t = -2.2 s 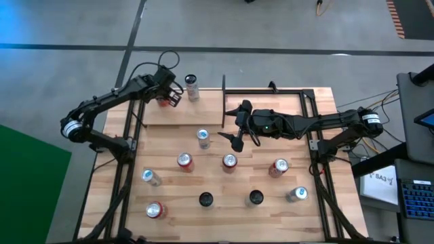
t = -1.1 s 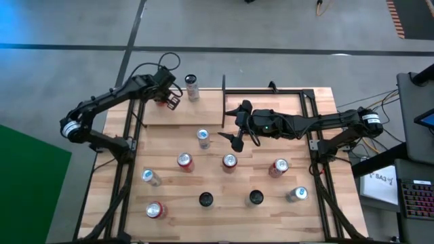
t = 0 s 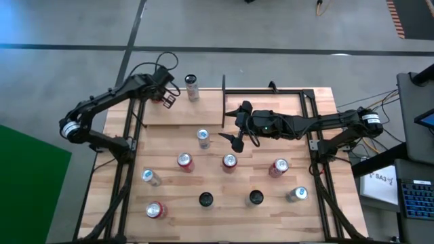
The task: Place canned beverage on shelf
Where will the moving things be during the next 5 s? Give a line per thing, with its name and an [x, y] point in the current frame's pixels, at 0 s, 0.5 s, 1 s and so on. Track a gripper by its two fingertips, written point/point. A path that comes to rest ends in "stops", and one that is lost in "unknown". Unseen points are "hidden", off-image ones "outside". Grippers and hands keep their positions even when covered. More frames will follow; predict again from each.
robot's left gripper: [159, 93]/[159, 93] [157, 95]/[157, 95] [155, 90]/[155, 90] [157, 89]/[157, 89] [177, 99]/[177, 99] [185, 124]/[185, 124] [185, 122]/[185, 122] [186, 122]/[186, 122] [190, 121]/[190, 121] stops
robot's right gripper: [219, 133]/[223, 116] [219, 133]/[223, 116] [219, 133]/[223, 116] [219, 133]/[223, 116] [219, 134]/[224, 116] [219, 141]/[223, 125] [228, 159]/[233, 148] [232, 172]/[238, 162] [247, 171]/[257, 158] [271, 169]/[286, 158] [275, 173]/[290, 163]

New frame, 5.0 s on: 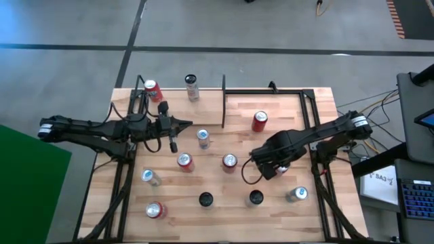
dark red soda can: [278, 168] [278, 168] [277, 168] [269, 151] [247, 120] [223, 105] [217, 106] [214, 107] [213, 110] stops
robot's left gripper: [192, 122]/[192, 122] [192, 122]/[192, 122] [192, 122]/[192, 122] [192, 122]/[192, 122] [192, 122]/[192, 122] [188, 118]/[188, 118] [193, 120]/[195, 124] [201, 113]/[206, 130] [207, 106]/[213, 122] [214, 106]/[218, 120] [211, 105]/[217, 118]
robot's right gripper: [275, 173]/[290, 163] [274, 173]/[287, 162] [273, 173]/[283, 165] [270, 156]/[281, 148] [244, 120]/[254, 111] [220, 109]/[227, 98] [215, 112]/[221, 100] [215, 114]/[220, 101] [214, 117]/[219, 105] [214, 120]/[219, 108] [212, 121]/[219, 107]

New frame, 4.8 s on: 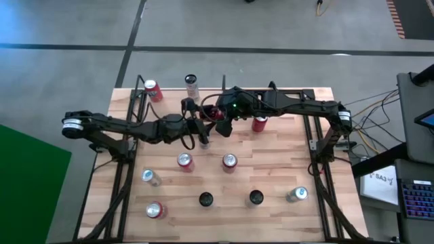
dark red soda can: [212, 113] [213, 113] [204, 117] [191, 122] [190, 123] [192, 122] [192, 119] [195, 109] [197, 99] stops
robot's left gripper: [212, 105]/[217, 118] [209, 105]/[216, 118] [202, 110]/[208, 125] [189, 116]/[192, 132] [190, 117]/[194, 132] [191, 115]/[195, 130] [191, 114]/[195, 129] [188, 110]/[195, 130] [175, 100]/[184, 119] [165, 97]/[174, 115] [163, 95]/[173, 112]
robot's right gripper: [214, 120]/[219, 108] [212, 118]/[219, 104] [214, 116]/[219, 99] [205, 134]/[208, 114] [195, 133]/[198, 114] [189, 130]/[192, 111] [188, 128]/[191, 112] [188, 124]/[191, 108] [192, 104]/[196, 90] [190, 97]/[196, 85] [190, 97]/[196, 87]

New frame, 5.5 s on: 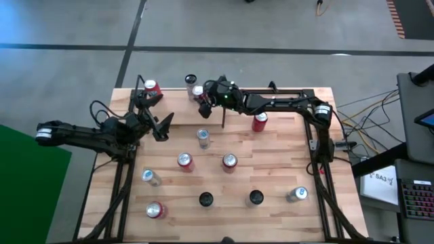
dark red soda can: [200, 96] [199, 100] [198, 103] [195, 104] [195, 106] [196, 106] [196, 106] [197, 112] [199, 123] [199, 127] [205, 127]
robot's left gripper: [163, 95]/[173, 112] [164, 95]/[174, 112] [164, 95]/[174, 112] [164, 96]/[175, 112] [165, 96]/[176, 112] [170, 98]/[180, 115] [178, 104]/[188, 120] [184, 109]/[190, 128] [190, 114]/[195, 133] [191, 116]/[196, 136] [195, 123]/[197, 143]
robot's right gripper: [195, 97]/[202, 87] [193, 101]/[200, 92] [194, 103]/[200, 93] [191, 105]/[197, 94] [191, 106]/[197, 96] [192, 106]/[198, 96] [191, 104]/[196, 92] [195, 116]/[197, 101] [196, 132]/[196, 117] [199, 131]/[199, 116] [205, 133]/[205, 118]

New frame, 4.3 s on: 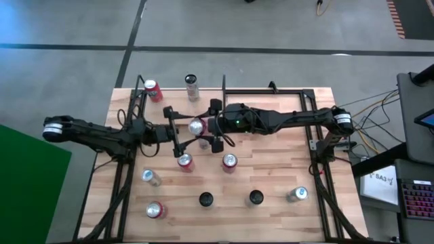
dark red soda can: [197, 127] [203, 127] [206, 127] [203, 130] [204, 131] [204, 129] [204, 128] [204, 127] [203, 125] [204, 119] [205, 111]
robot's left gripper: [194, 117]/[199, 137] [192, 118]/[195, 139] [199, 122]/[200, 142] [209, 123]/[211, 142] [208, 124]/[210, 140] [207, 122]/[210, 137] [207, 122]/[210, 137] [206, 119]/[209, 134] [206, 119]/[209, 134] [203, 112]/[210, 132] [192, 105]/[200, 123]
robot's right gripper: [196, 133]/[196, 118] [205, 134]/[205, 118] [203, 135]/[203, 119] [201, 138]/[201, 122] [202, 139]/[201, 120] [206, 134]/[208, 115] [207, 134]/[207, 115] [202, 135]/[202, 116] [201, 133]/[201, 117] [202, 127]/[203, 112] [203, 115]/[205, 101]

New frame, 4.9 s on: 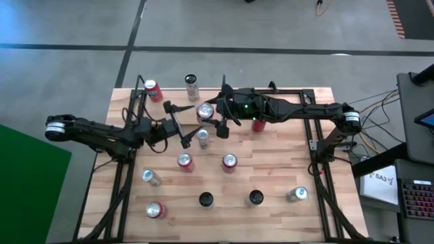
dark red soda can: [205, 113] [203, 104] [203, 101] [203, 102] [203, 104] [201, 106] [201, 108] stops
robot's left gripper: [194, 106]/[203, 124] [176, 97]/[187, 115] [169, 93]/[181, 111] [168, 92]/[181, 110] [172, 93]/[184, 111] [173, 94]/[185, 111] [173, 94]/[185, 111] [174, 94]/[186, 112] [174, 95]/[186, 112] [175, 96]/[187, 113] [181, 102]/[190, 117]
robot's right gripper: [203, 118]/[205, 104] [200, 105]/[203, 92] [199, 103]/[205, 93] [202, 97]/[209, 90] [199, 104]/[205, 94] [197, 107]/[202, 97] [197, 108]/[202, 98] [197, 109]/[203, 97] [198, 110]/[204, 98] [198, 108]/[205, 96] [205, 100]/[211, 87]

